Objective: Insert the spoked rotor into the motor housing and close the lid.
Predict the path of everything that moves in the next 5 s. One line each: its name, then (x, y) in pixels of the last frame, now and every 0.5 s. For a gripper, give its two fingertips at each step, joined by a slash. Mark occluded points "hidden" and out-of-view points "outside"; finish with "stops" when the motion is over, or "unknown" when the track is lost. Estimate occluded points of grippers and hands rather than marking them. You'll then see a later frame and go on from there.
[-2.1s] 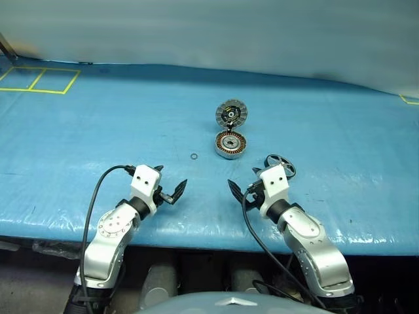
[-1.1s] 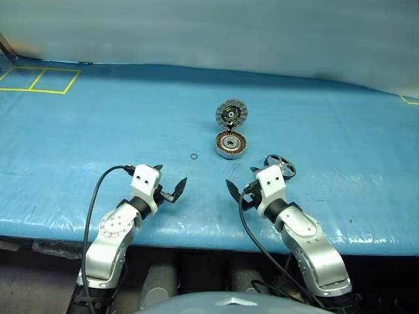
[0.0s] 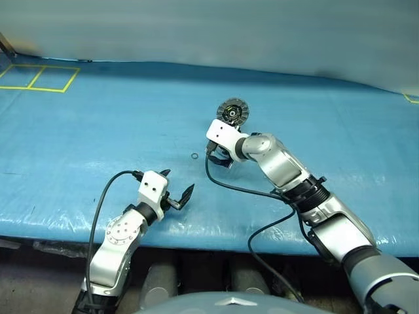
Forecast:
motor housing with copper coils: (230, 145) (230, 145) (230, 145) (226, 152) (219, 167) (208, 181) (201, 188) stops
round motor lid: (232, 113) (232, 113) (231, 114) (230, 123) (227, 139) (216, 150) (207, 154) stops
left gripper: (194, 184)/(171, 169) (194, 182)/(170, 169) (195, 182)/(171, 169) (189, 180)/(164, 167) (178, 179)/(152, 166) (177, 181)/(151, 168) (179, 181)/(153, 168) (174, 179)/(150, 166) (176, 168)/(155, 153) (189, 153)/(172, 137) (193, 156)/(185, 144)
right gripper: (209, 157)/(226, 141) (216, 156)/(232, 139) (221, 158)/(232, 142) (219, 162)/(227, 151) (210, 178)/(219, 166) (197, 192)/(208, 178) (184, 196)/(199, 181) (192, 188)/(210, 173) (209, 189)/(226, 175) (216, 195)/(234, 182) (220, 190)/(239, 180)

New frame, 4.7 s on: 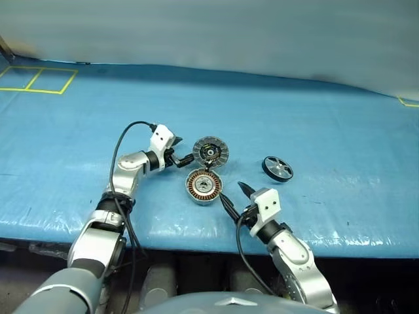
small dark washer: (191, 158) (190, 156) (173, 165) (172, 172) (202, 172) (205, 180) (203, 182) (202, 182) (202, 182) hidden hidden
left gripper: (195, 156)/(183, 139) (192, 156)/(187, 148) (175, 166)/(171, 161) (175, 174)/(170, 168) (203, 176)/(201, 167) (206, 182)/(204, 173) (212, 190)/(199, 170) (198, 191)/(191, 180) (187, 194)/(186, 192) (188, 201)/(187, 199) (188, 199)/(187, 197)
right gripper: (219, 192)/(238, 182) (220, 189)/(240, 179) (220, 189)/(239, 178) (214, 197)/(232, 182) (207, 205)/(223, 189) (209, 204)/(225, 188) (212, 201)/(228, 187) (209, 192)/(216, 177) (203, 185)/(204, 174) (198, 185)/(200, 181) (197, 185)/(199, 181)

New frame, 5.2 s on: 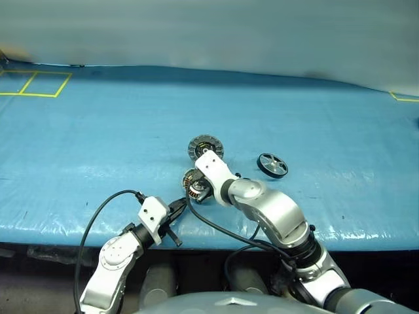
right gripper: (197, 185)/(198, 181) (198, 185)/(199, 181) (195, 184)/(197, 180) (195, 184)/(197, 181) (190, 179)/(192, 175) (192, 181)/(194, 177) (196, 182)/(197, 179) (198, 180)/(199, 177) (199, 172)/(201, 169) (200, 175)/(201, 172) (199, 177)/(200, 173)

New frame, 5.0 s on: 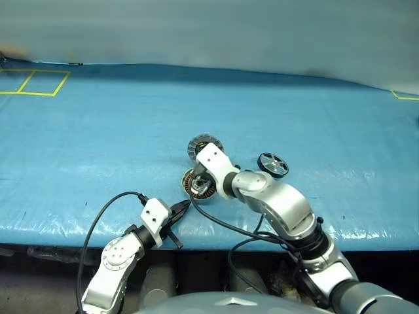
spoked rotor: (273, 166) (273, 166) (273, 166) (273, 166) (273, 166) (273, 166) (273, 166) (268, 162) (262, 159) (256, 158) (228, 168)
right gripper: (199, 177)/(200, 173) (199, 182)/(200, 179) (198, 182)/(200, 179) (200, 183)/(201, 180) (225, 164)/(226, 160) (257, 154)/(275, 151) (264, 162)/(274, 158) (261, 162)/(270, 158) (258, 163)/(265, 157) (254, 164)/(260, 158) (230, 174)/(234, 167)

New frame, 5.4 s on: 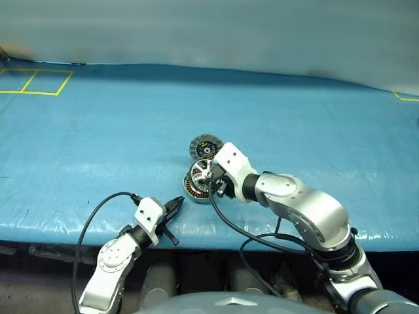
round motor lid: (206, 150) (206, 150) (206, 150) (206, 150) (206, 150) (206, 150) (206, 150) (206, 150) (196, 177) (197, 184) (197, 184)
spoked rotor: (206, 175) (206, 178) (203, 180) (201, 182) (201, 182) (201, 182) (201, 182) (201, 182) (199, 185) hidden hidden
right gripper: (210, 183)/(213, 175) (212, 181)/(217, 172) (212, 179)/(220, 168) (215, 172)/(219, 169) (205, 176)/(208, 173) (196, 180)/(198, 177) (201, 161)/(202, 158) (207, 136)/(208, 133) (203, 168)/(205, 164) (201, 153)/(204, 150) (189, 180)/(206, 162)

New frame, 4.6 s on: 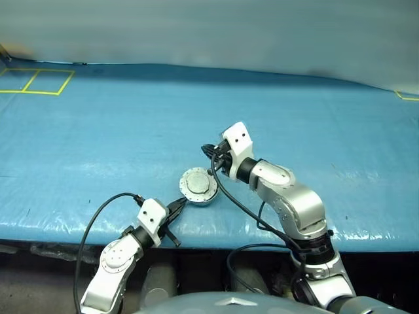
left gripper: (187, 199)/(185, 198) (186, 200)/(184, 198) (185, 200)/(183, 199) (185, 199)/(183, 198) (185, 198)/(183, 196) (185, 196)/(183, 195) (184, 197)/(182, 195) (184, 197)/(182, 195) (184, 198)/(182, 196) (183, 195)/(181, 193) (182, 193)/(179, 191)
right gripper: (201, 148)/(204, 145) (187, 188)/(206, 166) (181, 190)/(200, 167) (185, 188)/(202, 168) (187, 187)/(202, 169) (188, 186)/(200, 167) (189, 187)/(200, 167) (190, 187)/(199, 167) (191, 187)/(198, 166) (190, 186)/(197, 165) (190, 185)/(195, 165)

